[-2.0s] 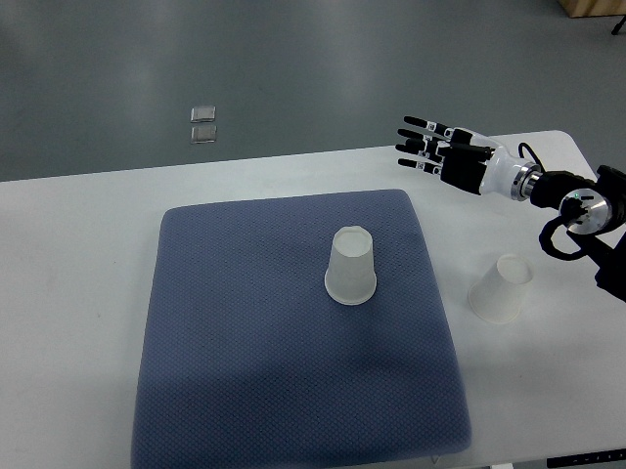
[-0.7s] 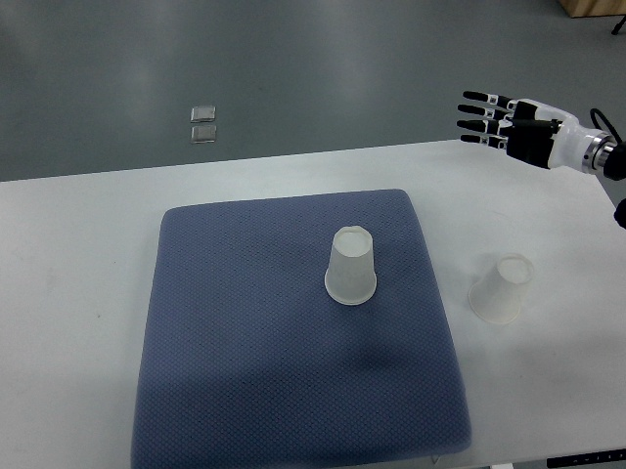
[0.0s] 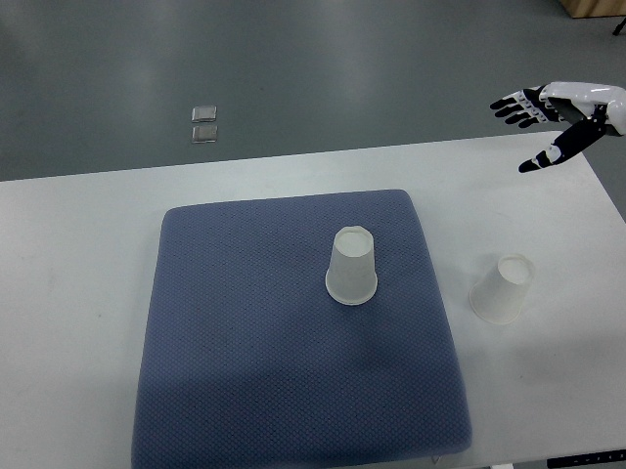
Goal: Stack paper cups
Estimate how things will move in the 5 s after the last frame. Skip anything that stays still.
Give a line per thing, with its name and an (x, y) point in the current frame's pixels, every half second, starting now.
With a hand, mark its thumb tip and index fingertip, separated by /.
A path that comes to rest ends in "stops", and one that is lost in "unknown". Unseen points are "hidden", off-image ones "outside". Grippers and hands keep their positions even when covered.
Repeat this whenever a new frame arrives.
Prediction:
white paper cup: (501, 289) (501, 289) (501, 289) (501, 289) (501, 289) (500, 288) (497, 286) (496, 287) (495, 275) (493, 260) (478, 221)
black and white robot hand: (519, 170)/(490, 107) (548, 237)/(498, 175) (536, 275)/(486, 214) (524, 300)/(478, 241) (517, 303)/(476, 244) (515, 303)/(476, 251) (509, 302)/(473, 260) (502, 303)/(471, 271) (499, 290)/(471, 261) (496, 274)/(472, 248) (480, 234)/(456, 209)

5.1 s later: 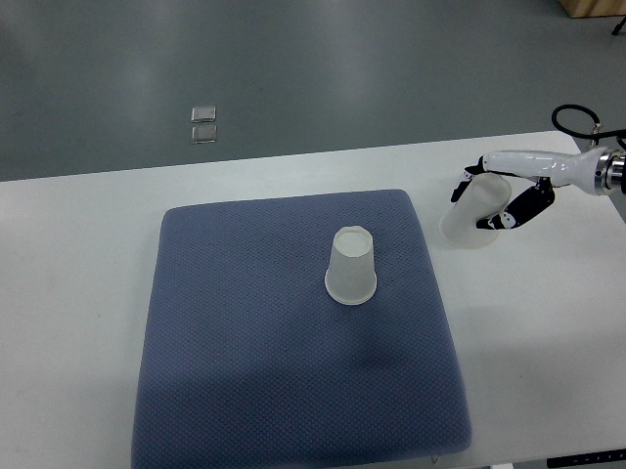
white paper cup: (474, 212) (395, 177) (364, 191) (357, 211) (355, 217) (356, 213) (353, 213) (352, 217) (353, 217) (351, 243) (350, 261)
black and white robot hand: (476, 225)/(452, 200) (401, 189)/(372, 163) (371, 203)/(337, 182) (363, 223)/(330, 202) (360, 229)/(328, 208) (361, 225)/(329, 205) (358, 226)/(326, 206) (357, 229)/(325, 208) (361, 230)/(327, 209) (366, 237)/(326, 211) (368, 216)/(330, 183)

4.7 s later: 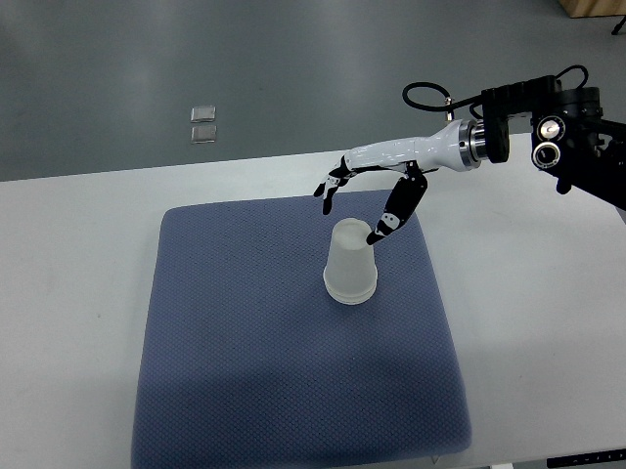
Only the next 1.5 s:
black and white robot hand: (368, 241)/(325, 213) (368, 199)/(334, 162) (413, 95)/(404, 50) (416, 114)/(421, 82)

